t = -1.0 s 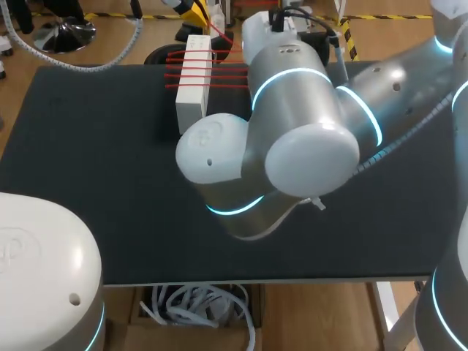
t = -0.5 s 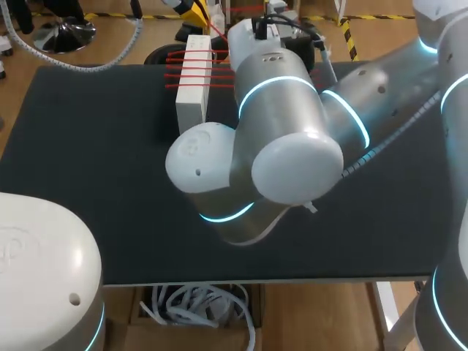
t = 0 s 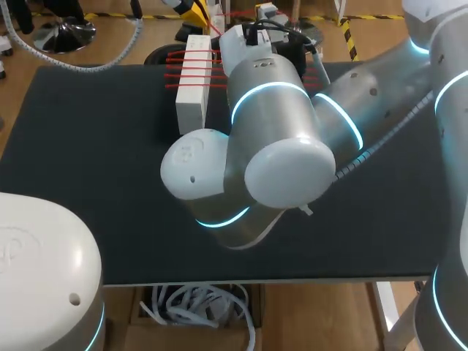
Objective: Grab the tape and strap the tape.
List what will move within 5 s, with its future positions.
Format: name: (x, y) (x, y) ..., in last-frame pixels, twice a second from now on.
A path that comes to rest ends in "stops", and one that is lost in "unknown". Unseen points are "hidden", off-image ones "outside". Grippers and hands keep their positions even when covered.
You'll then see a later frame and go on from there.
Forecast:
robot's right gripper: (264, 12) (257, 12) (252, 13) (246, 14) (241, 18) (233, 19) (226, 17) (220, 17) (222, 15) (227, 12) (250, 7)

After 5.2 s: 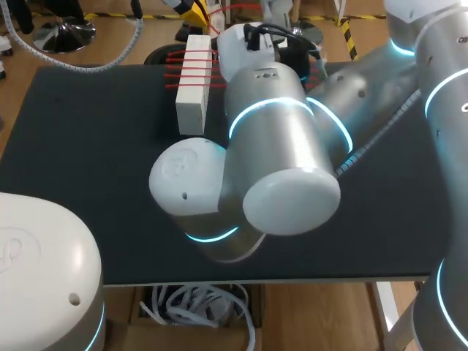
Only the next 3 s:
red zip tie: (243, 28) (243, 28) (242, 28) (240, 29) (183, 69) (146, 109) (88, 127)
robot's left gripper: (204, 15) (204, 15) (204, 15) (199, 19) (152, 58) (115, 99) (55, 119)
robot's right gripper: (265, 5) outside outside stops

